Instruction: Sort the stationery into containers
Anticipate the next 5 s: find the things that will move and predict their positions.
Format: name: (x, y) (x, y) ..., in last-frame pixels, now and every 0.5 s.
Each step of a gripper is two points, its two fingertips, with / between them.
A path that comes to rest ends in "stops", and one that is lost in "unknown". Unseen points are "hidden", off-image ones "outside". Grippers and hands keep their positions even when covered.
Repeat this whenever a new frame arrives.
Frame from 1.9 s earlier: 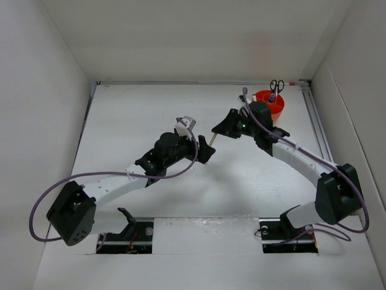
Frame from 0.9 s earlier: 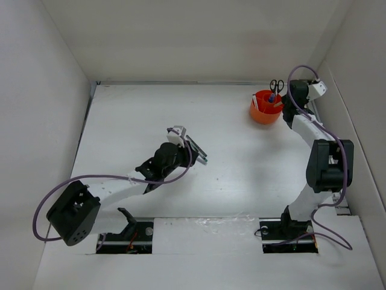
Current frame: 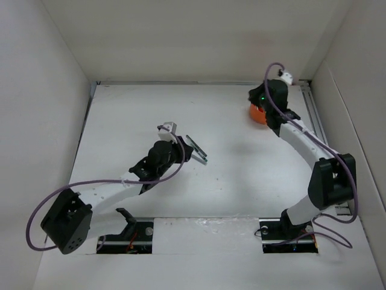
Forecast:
pale purple highlighter: (196, 158) (196, 158) (196, 158) (195, 160) (194, 151) (225, 116) (272, 91) (278, 97) hidden hidden (277, 109)
robot's left gripper: (187, 147)/(193, 147) (165, 145)/(174, 143) (146, 144)/(155, 140) (143, 146)/(152, 141) (140, 147)/(149, 142) (162, 143)/(171, 141) (174, 143)/(183, 143) (176, 145)/(185, 144) (177, 144)/(186, 144) (176, 143)/(185, 143) (169, 141)/(178, 141)
robot's right gripper: (250, 91)/(250, 91) (188, 149)/(196, 147) (182, 152)/(190, 148) (183, 154)/(187, 151) (183, 154)/(183, 154) (235, 89)/(235, 90) (293, 78)/(294, 79) (299, 87)/(299, 88) (292, 94)/(293, 95) (282, 86)/(288, 92) (208, 116)/(208, 116)

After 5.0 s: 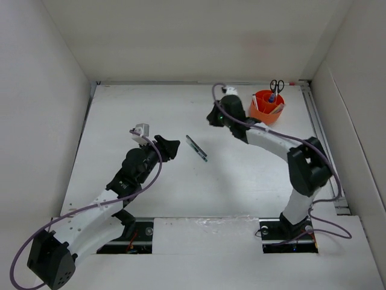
green-capped pen: (197, 151) (197, 151) (194, 151) (192, 152) (194, 150) (232, 123) (280, 96) hidden hidden (275, 106) (275, 106)
dark gray pen: (197, 146) (197, 146) (197, 146) (206, 144) (220, 142) (232, 139) (242, 137) (250, 135) (258, 133) (263, 132) (264, 132)
robot's right gripper: (208, 117)/(208, 117) (189, 138)/(194, 138) (190, 141)/(193, 141) (188, 144)/(192, 143) (186, 140)/(187, 140) (229, 105)/(229, 105) (297, 85)/(297, 85) (298, 89)/(298, 89) (289, 91)/(291, 93) (290, 90)/(291, 90) (273, 121)/(280, 130)

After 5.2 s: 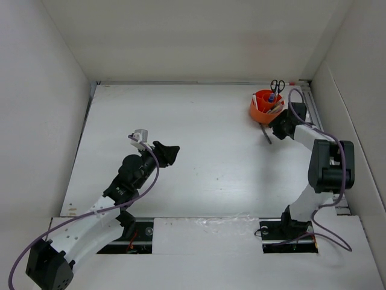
dark gray pen: (264, 132) (252, 126) (241, 120) (232, 115) (231, 114) (229, 125) (218, 149) (215, 147) (221, 146) (260, 108) hidden
robot's right gripper: (267, 126)/(273, 132) (261, 132)/(268, 139) (231, 118)/(244, 124) (226, 114)/(241, 122) (228, 119)/(235, 122) (230, 126)/(230, 126) (214, 144)/(224, 146) (221, 137)/(225, 138) (224, 133)/(224, 133) (299, 80)/(299, 80) (300, 85)/(300, 85)

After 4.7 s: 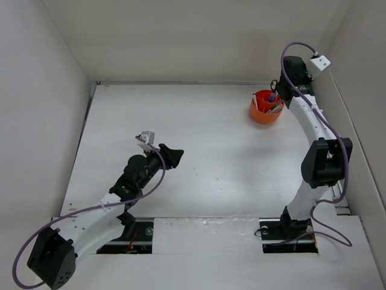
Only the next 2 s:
robot's right gripper: (302, 82)/(302, 82) (299, 87)/(299, 87) (290, 88)/(290, 88) (281, 81)/(294, 95) (252, 110)/(267, 122)

